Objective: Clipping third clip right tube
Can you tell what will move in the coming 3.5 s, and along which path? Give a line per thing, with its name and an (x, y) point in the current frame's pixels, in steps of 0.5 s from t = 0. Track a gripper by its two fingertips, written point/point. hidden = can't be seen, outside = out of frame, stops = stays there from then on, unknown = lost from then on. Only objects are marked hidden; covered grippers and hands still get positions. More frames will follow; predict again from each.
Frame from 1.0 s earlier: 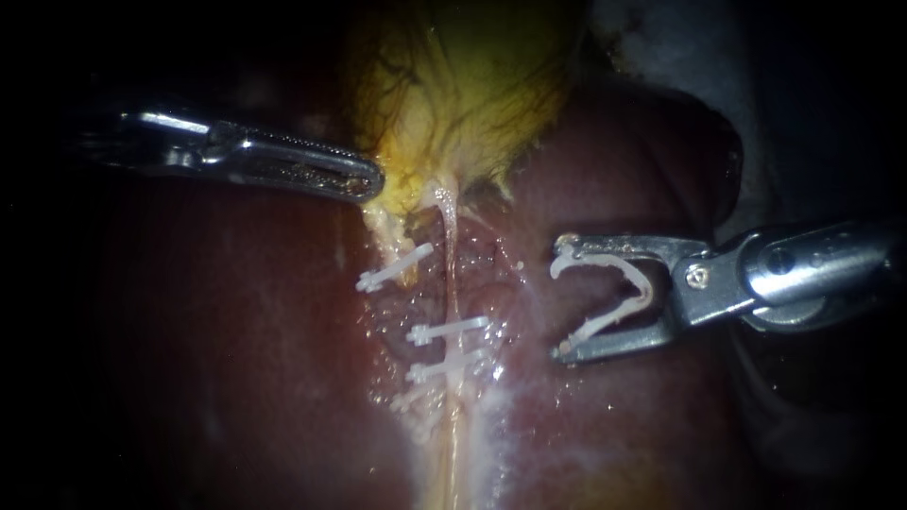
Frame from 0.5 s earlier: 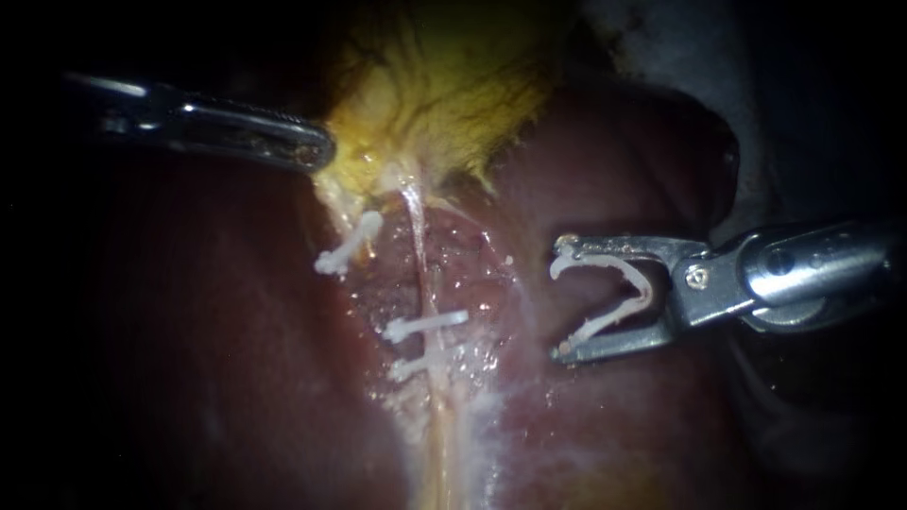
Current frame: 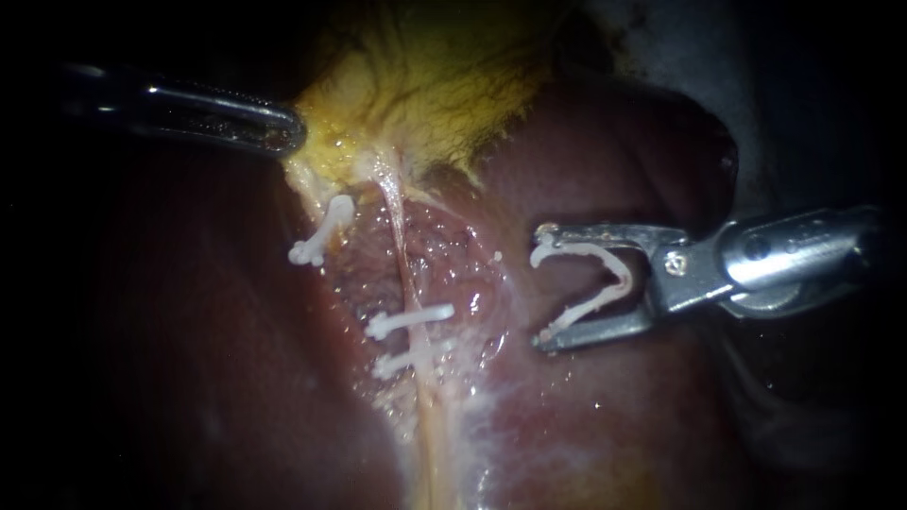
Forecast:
white surgical clip: (584, 289) (533, 280) (466, 269) (442, 256) (418, 244) (409, 244) (401, 245) (394, 245)
right gripper: (536, 234)/(536, 346) (486, 241)/(488, 330) (427, 244)/(422, 313) (395, 240)/(394, 297) (364, 237)/(366, 280) (354, 243)/(358, 277) (344, 249)/(349, 273) (336, 254)/(343, 271)

